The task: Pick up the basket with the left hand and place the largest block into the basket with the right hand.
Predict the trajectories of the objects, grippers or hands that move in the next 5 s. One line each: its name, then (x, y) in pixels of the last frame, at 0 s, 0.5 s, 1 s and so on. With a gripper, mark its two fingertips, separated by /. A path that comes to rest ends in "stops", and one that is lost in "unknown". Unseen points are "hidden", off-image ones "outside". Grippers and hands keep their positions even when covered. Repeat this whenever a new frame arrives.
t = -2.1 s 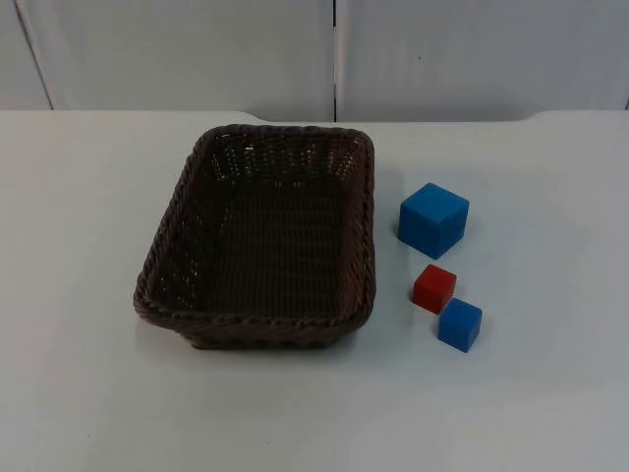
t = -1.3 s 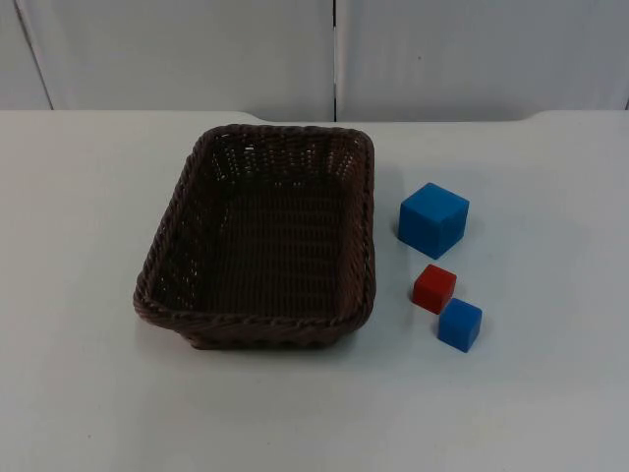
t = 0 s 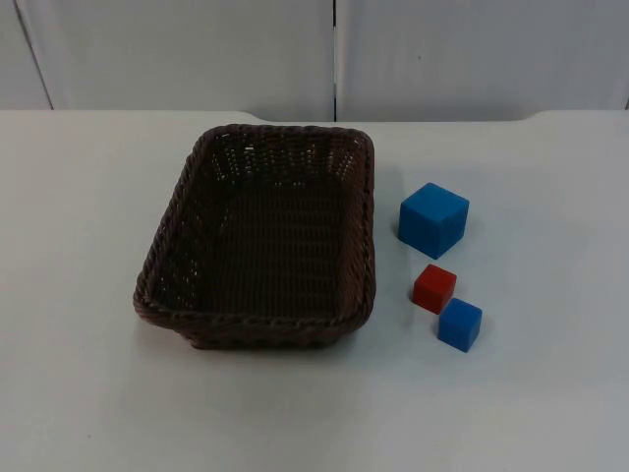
dark brown wicker basket: (263, 236) (263, 236) (263, 236) (263, 236) (263, 236) (263, 236) (263, 236) (263, 236) (263, 237) (261, 147) (224, 130)
left gripper: outside outside (38, 62)/(0, 70) (88, 84)/(11, 94) (155, 165)/(53, 174) (198, 231)/(104, 240) (220, 235)/(132, 251) (238, 235)/(154, 247) (206, 268)/(177, 267) (203, 178)/(171, 179) (165, 167)/(128, 171)

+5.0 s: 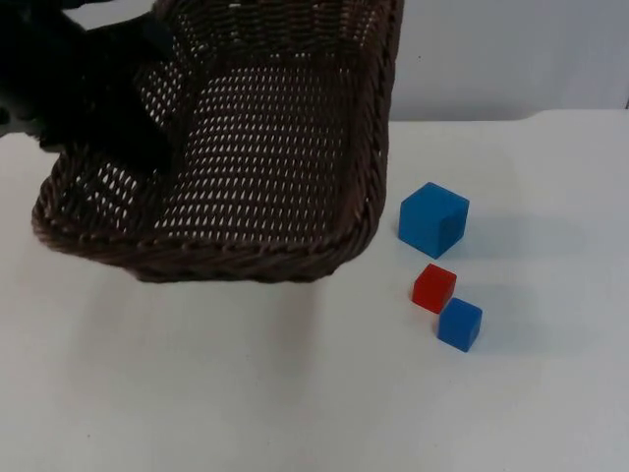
dark brown wicker basket: (224, 130) (206, 210) stops
left gripper: (165, 167)/(128, 171) (141, 245)/(101, 248) (140, 242)/(100, 245) (140, 241)/(100, 244) (140, 241)/(100, 244) (142, 239)/(103, 242) (143, 239)/(103, 242) (143, 240)/(103, 243) stops
right gripper: outside outside outside outside outside outside outside (500, 129)/(594, 96) (465, 162)/(548, 125) (422, 205)/(491, 160) (409, 223)/(473, 185)

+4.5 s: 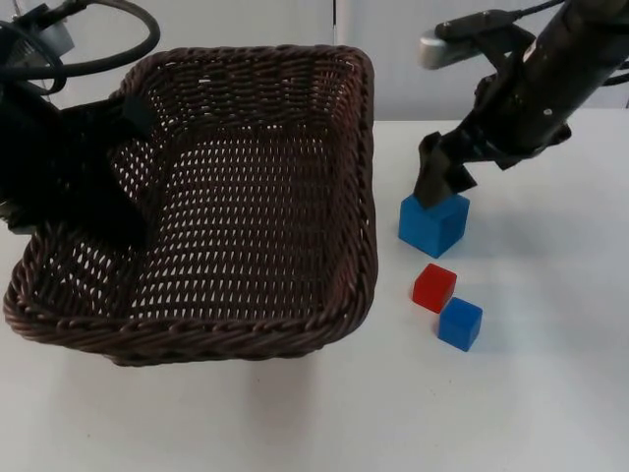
large blue cube: (433, 219) (433, 219) (433, 219) (441, 127) (475, 22) (461, 0) (435, 0) (383, 11) (295, 38) (273, 135) (271, 158)
right gripper: (422, 205)/(491, 160) (409, 223)/(473, 185) (397, 242)/(455, 209) (410, 141)/(464, 112) outside outside outside outside (242, 52)/(305, 24) (232, 95)/(301, 68) outside

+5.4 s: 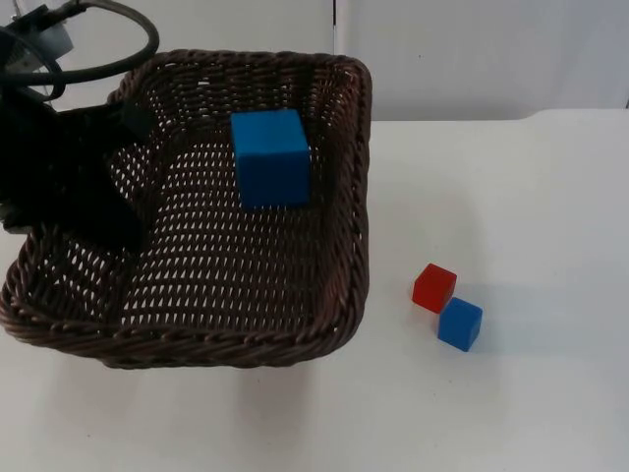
dark brown wicker basket: (201, 212) (197, 196) (216, 215) (239, 243) (246, 255) (249, 264) (252, 270) stops
large blue cube: (270, 158) (263, 144) (271, 166) (282, 199) (286, 214) (289, 224) (291, 232) stops
left gripper: (138, 247)/(98, 250) (135, 233)/(96, 236) (153, 253)/(117, 256) (177, 277)/(144, 281) (189, 262)/(140, 272) (195, 228)/(120, 249) (199, 190)/(101, 219) (189, 132)/(88, 165) (184, 98)/(79, 133) (171, 54)/(62, 90) (133, 23)/(14, 61)

